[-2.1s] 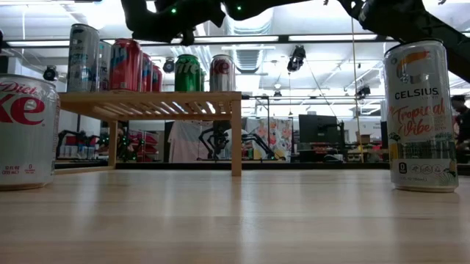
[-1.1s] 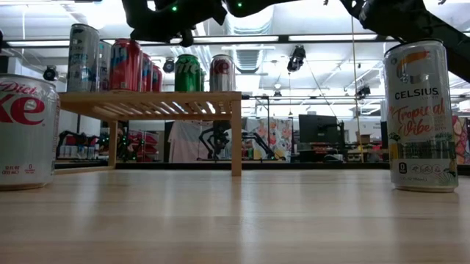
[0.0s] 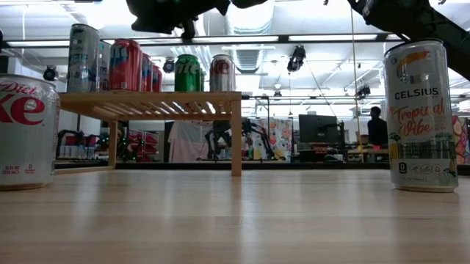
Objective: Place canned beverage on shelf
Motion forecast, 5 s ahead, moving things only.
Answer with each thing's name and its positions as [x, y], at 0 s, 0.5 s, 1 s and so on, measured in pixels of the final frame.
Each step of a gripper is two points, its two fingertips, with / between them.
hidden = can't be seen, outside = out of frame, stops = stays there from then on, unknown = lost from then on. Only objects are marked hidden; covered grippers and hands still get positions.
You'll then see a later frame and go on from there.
robot's right gripper: [135, 27]/[135, 27] [140, 9]/[140, 9] outside outside outside outside outside stops

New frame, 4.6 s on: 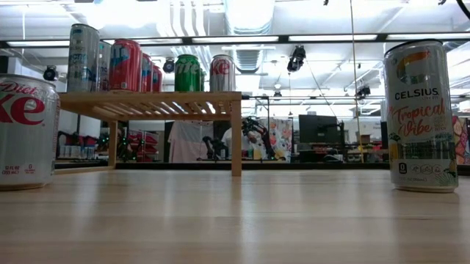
green Sprite can: hidden hidden hidden hidden [184, 12] [177, 38] [174, 60] [178, 63] stops
robot's left gripper: outside outside outside outside outside [180, 34]/[172, 28] [176, 57]/[165, 55] [181, 55]/[170, 54] [184, 54]/[173, 54] [182, 50]/[170, 49] [173, 14]/[166, 8]

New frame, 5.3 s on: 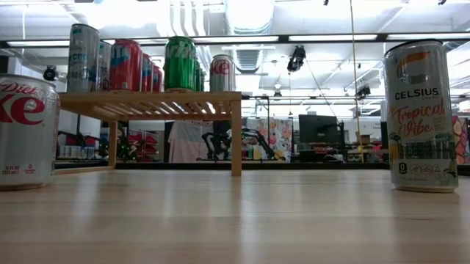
robot's left gripper: outside [144, 13]/[144, 13] [157, 35]/[157, 35] [166, 52]/[166, 52] [166, 60]/[166, 60] [166, 61]/[166, 61] [166, 63]/[166, 63] [166, 63]/[166, 63] [161, 60]/[161, 60] [163, 64]/[163, 64] [164, 66]/[164, 66]
robot's right gripper: outside [206, 32]/[206, 32] [210, 57]/[210, 57] [208, 48]/[208, 48] [201, 55]/[201, 55] [197, 61]/[197, 61] [194, 60]/[195, 60] [194, 58]/[194, 58] [199, 62]/[199, 62] [197, 68]/[198, 68] [195, 67]/[196, 67]

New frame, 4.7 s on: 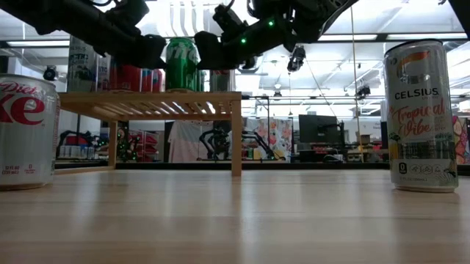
robot's left gripper: [165, 66]/[165, 66] [162, 66]/[162, 66] [163, 58]/[163, 58] [158, 28]/[158, 28] outside outside outside outside outside outside outside
robot's right gripper: [197, 67]/[197, 67] [194, 69]/[195, 69] [194, 67]/[194, 67] [192, 65]/[192, 65] [206, 37]/[207, 37] [227, 21]/[227, 21] [293, 31]/[293, 31] [355, 23]/[355, 23] outside [402, 9]/[402, 10] [415, 1]/[415, 22]

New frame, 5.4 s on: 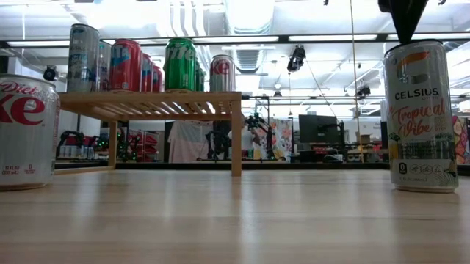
Celsius Tropical Vibe can: [421, 116] [421, 116] [418, 116] [367, 83] [265, 13] [234, 2] [224, 12] [225, 47] [228, 86] [231, 126] [236, 159]
robot's left gripper: outside outside outside outside outside outside [210, 10]/[220, 7] [216, 27]/[226, 27] [211, 23]/[221, 23] outside outside
robot's right gripper: [407, 15]/[408, 41] [416, 36]/[414, 57] [416, 89]/[414, 103] [374, 70]/[377, 83] outside outside outside/[240, 2] outside/[238, 13] outside/[225, 2] outside [236, 16]/[242, 29]

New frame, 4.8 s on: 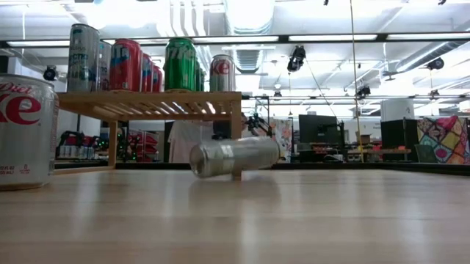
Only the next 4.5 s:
Celsius Tropical Vibe can: [235, 157] [238, 161] [238, 161] [237, 161] [246, 132] [258, 94] [275, 84] [283, 89] [287, 90] [290, 92]
robot's left gripper: outside outside outside outside outside outside [223, 33]/[231, 31] [234, 52]/[245, 54] [233, 61]/[249, 64] [252, 68]/[268, 65]
robot's right gripper: outside [269, 105]/[264, 103] [264, 138]/[255, 136] [269, 182]/[257, 174] [271, 171]/[265, 168] [289, 93]/[281, 99] [319, 96]/[308, 100] [325, 99]/[313, 103] [329, 100]/[320, 104] [335, 100]/[324, 104]

